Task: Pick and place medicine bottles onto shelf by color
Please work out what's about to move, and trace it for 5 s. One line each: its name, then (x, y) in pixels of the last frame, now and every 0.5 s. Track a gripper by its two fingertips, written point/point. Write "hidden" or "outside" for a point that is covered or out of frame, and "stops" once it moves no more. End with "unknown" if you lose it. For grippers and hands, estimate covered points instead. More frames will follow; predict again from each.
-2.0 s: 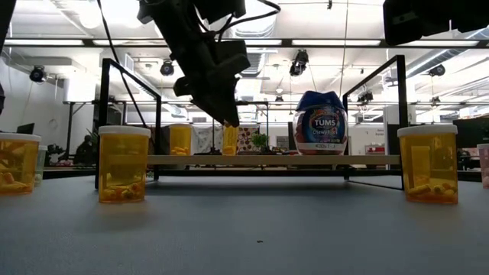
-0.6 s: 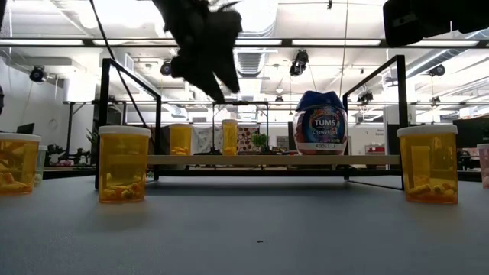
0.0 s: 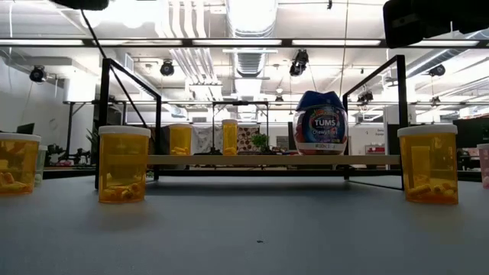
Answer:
wide amber pill bottle: (15, 163) (15, 163) (15, 163) (15, 163) (15, 163) (6, 160) hidden hidden (175, 116) (172, 118) (169, 118)
robot's left gripper: outside outside outside (10, 122)/(25, 128) (6, 142)/(21, 149) outside/(8, 140) outside (194, 53)/(204, 43) (173, 100)/(184, 99) (166, 108)/(176, 105) (165, 108)/(173, 106)
robot's right gripper: outside outside outside/(420, 2) outside/(420, 3) outside/(420, 3) outside/(420, 3) outside/(420, 3) outside/(420, 3) (432, 1)/(421, 5) stops

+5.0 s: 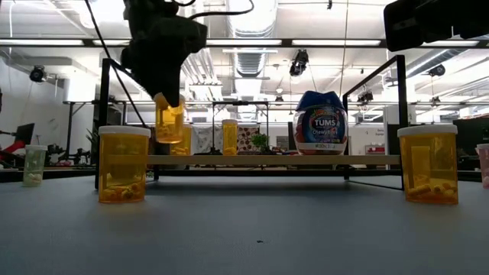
wide amber pill bottle: (169, 118) (181, 118) (179, 126) (177, 134) (176, 135) (176, 135) (175, 135) (170, 135) stops
robot's left gripper: (165, 108)/(173, 106) (176, 109)/(184, 108) (172, 115)/(181, 115) (178, 104)/(189, 100) (211, 58)/(209, 56) (179, 107)/(179, 107) (177, 113)/(176, 113) (169, 115)/(169, 115) (169, 112)/(169, 112) (203, 69)/(203, 69) outside

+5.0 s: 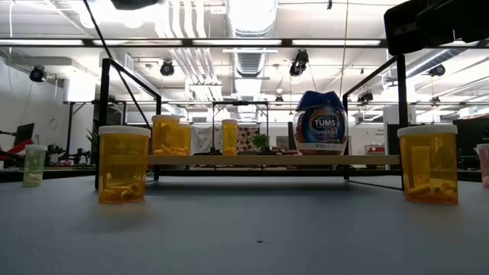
wide amber pill bottle: (123, 164) (123, 164) (123, 164) (123, 164) (123, 164) (123, 164) (123, 164) (128, 157) (149, 129) (195, 94) (208, 103)
robot's left gripper: outside outside outside outside (114, 38)/outside (127, 108)/(120, 104) (129, 124)/(127, 125) (129, 145)/(128, 146) (150, 116)/(153, 108) (197, 80)/(208, 68) (205, 95)/(219, 89)

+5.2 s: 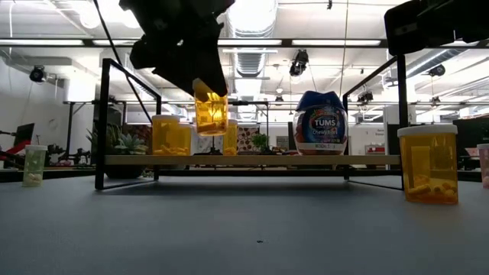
wide amber pill bottle: (166, 135) (156, 135) stops
wide amber pill bottle: (211, 107) (170, 128) (173, 130) (173, 130) (173, 130) (154, 131) (142, 131) stops
slim amber pill bottle: (229, 137) (219, 137) stops
black-framed wooden shelf: (251, 141) (240, 141) stops
robot's left gripper: (206, 98)/(220, 93) (168, 113)/(180, 115) (170, 114)/(185, 115) (189, 85)/(202, 81) (179, 90)/(179, 90) (164, 110)/(164, 110) (148, 102)/(148, 102) (141, 109)/(141, 109) (170, 85)/(170, 85) (164, 110)/(164, 111) (157, 119)/(156, 119)

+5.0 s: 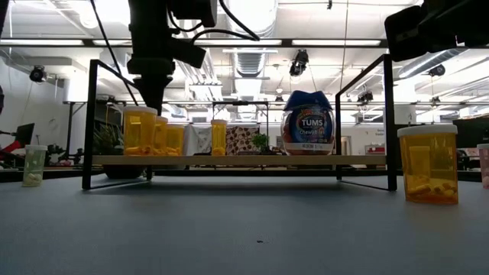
robot's left gripper: (157, 119)/(156, 119) (161, 118)/(161, 118) (164, 115)/(164, 115) (181, 93)/(181, 93) (209, 26)/(208, 26) (197, 7)/(196, 7) outside outside outside stops
robot's right gripper: (436, 21)/(425, 25) (436, 21)/(425, 25) (436, 21)/(425, 25) (436, 21)/(425, 24) outside outside (223, 24)/(223, 26) (184, 67)/(185, 68) (214, 67)/(215, 67) (301, 54)/(302, 55) (353, 59)/(355, 60)

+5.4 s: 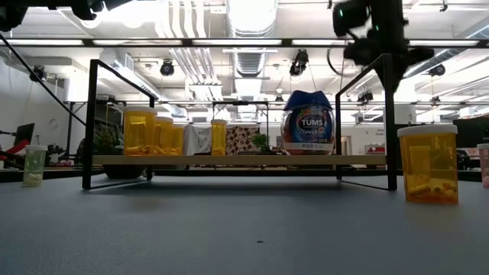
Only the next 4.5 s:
small amber pill bottle: hidden hidden hidden hidden hidden (374, 94) (313, 49) (265, 57) (259, 109) (256, 134)
robot's right gripper: (385, 94)/(386, 94) (403, 125)/(410, 125) (399, 139)/(423, 139) (395, 153)/(421, 154) (397, 152)/(414, 153) (364, 83)/(378, 85) (308, 22)/(320, 31) (260, 42)/(272, 51) (250, 107)/(260, 111) (249, 126)/(258, 129)

